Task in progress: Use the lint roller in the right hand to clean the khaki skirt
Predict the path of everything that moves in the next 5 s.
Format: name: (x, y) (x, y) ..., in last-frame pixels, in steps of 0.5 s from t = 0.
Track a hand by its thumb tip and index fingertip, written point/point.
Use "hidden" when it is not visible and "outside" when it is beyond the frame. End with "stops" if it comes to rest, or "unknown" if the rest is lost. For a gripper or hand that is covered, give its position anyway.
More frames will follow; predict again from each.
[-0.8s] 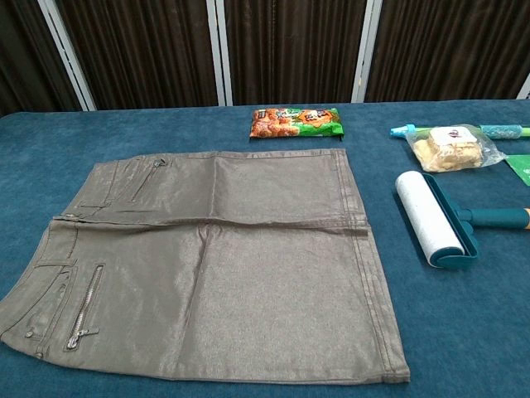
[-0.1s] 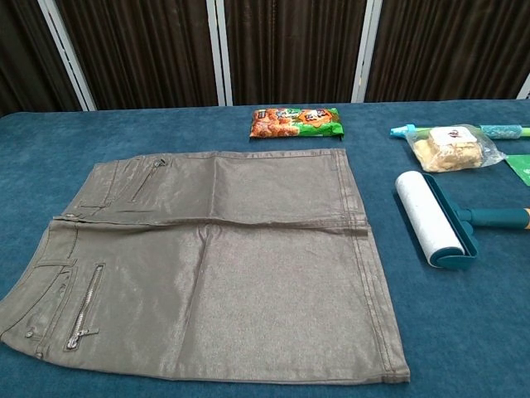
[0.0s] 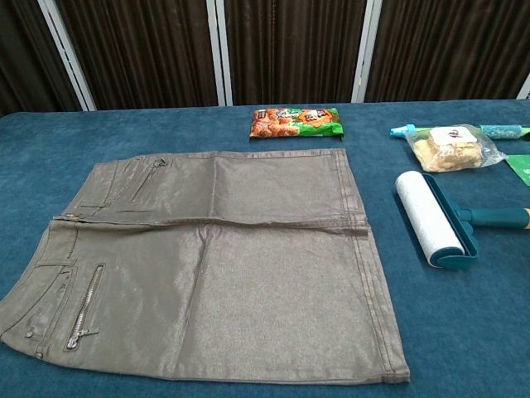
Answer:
teal lint roller: (462, 219) (462, 219) (462, 219) (462, 217) (454, 192) (409, 183) (315, 213) (248, 267) (275, 260) (356, 211) (323, 250)
right robot hand: (528, 187)/(523, 137) (504, 218)/(458, 167) (499, 233)/(448, 188) (497, 225)/(461, 203) (487, 198)/(459, 181) (444, 179)/(417, 166) (357, 187)/(326, 180) (289, 230)/(257, 224) (308, 226)/(280, 222) (385, 186)/(363, 182) (351, 218)/(327, 216)

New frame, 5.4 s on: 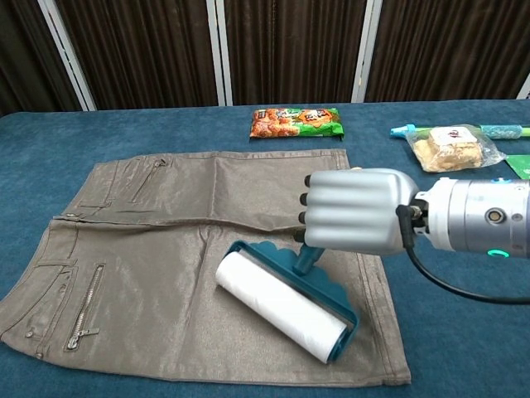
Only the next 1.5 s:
teal lint roller: (299, 279) (313, 265) (378, 215) (436, 194)
right robot hand: (326, 242)/(301, 240) (339, 230)/(314, 230) (405, 189)/(381, 186) (473, 183)/(443, 176)

